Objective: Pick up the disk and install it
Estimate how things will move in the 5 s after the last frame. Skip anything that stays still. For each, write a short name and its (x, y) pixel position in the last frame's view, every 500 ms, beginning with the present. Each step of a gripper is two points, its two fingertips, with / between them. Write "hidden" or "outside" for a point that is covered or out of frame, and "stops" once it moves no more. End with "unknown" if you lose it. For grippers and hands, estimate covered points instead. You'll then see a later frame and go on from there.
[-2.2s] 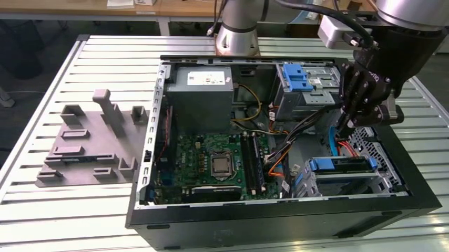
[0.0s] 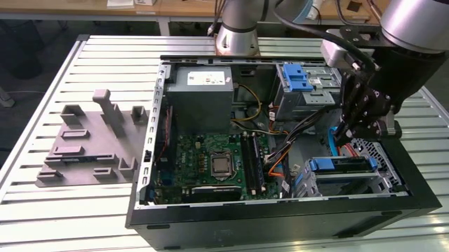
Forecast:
gripper: (341, 135)/(342, 138) (340, 134)/(341, 137) (340, 138)/(341, 141) (340, 140)/(341, 143) (340, 141)/(341, 144) (341, 143)/(342, 146) (342, 147)/(343, 150) (341, 148)/(342, 151) (342, 150)/(343, 153) stops

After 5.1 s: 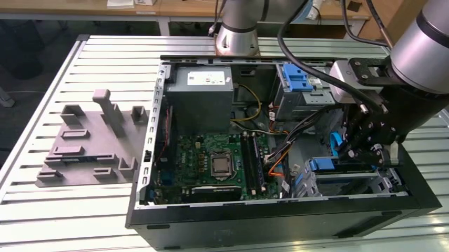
gripper: (343, 151)/(345, 154) (344, 151)/(345, 155) (345, 152)/(346, 155) (345, 153)/(346, 156) (346, 153)/(347, 156) (345, 153)/(346, 156) (345, 154)/(346, 157) (345, 155)/(346, 158) (345, 155)/(346, 158) (344, 153)/(347, 160) (344, 149)/(349, 163)

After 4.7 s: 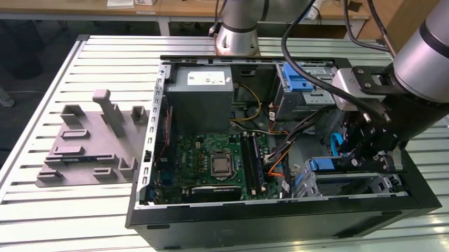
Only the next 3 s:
gripper: (344, 152)/(347, 160) (344, 148)/(349, 163) (346, 146)/(351, 160) (349, 143)/(354, 158) (351, 148)/(352, 152) stops

